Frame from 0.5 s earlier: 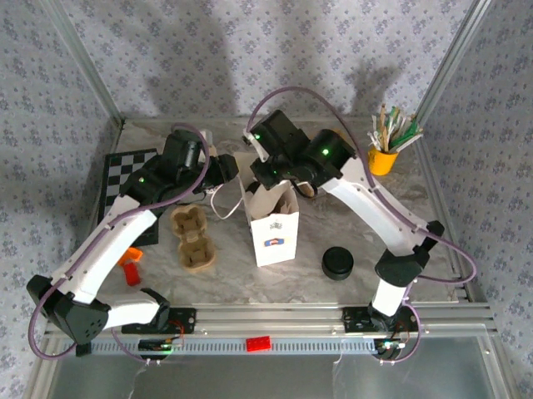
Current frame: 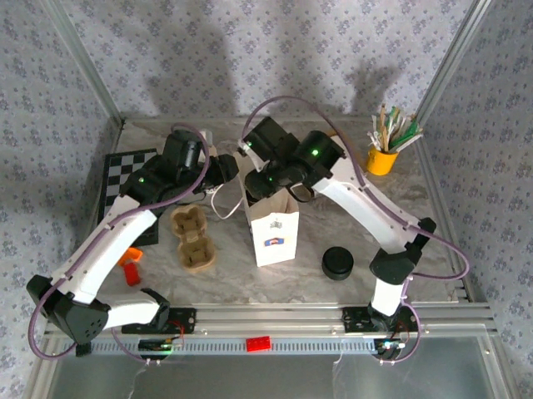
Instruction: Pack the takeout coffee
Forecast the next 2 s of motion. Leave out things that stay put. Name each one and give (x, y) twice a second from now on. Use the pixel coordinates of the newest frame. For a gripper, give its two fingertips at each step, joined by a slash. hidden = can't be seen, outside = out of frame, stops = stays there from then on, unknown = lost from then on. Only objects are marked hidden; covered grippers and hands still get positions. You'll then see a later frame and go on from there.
robot's left gripper: (220, 170)/(233, 165) (198, 154)/(219, 147) (111, 206)/(140, 189) (145, 198)/(174, 192) (147, 194)/(175, 190)
robot's right gripper: (255, 186)/(264, 180) (276, 163)/(299, 155) (382, 198)/(414, 211) (363, 196)/(392, 201) (361, 191)/(389, 194)

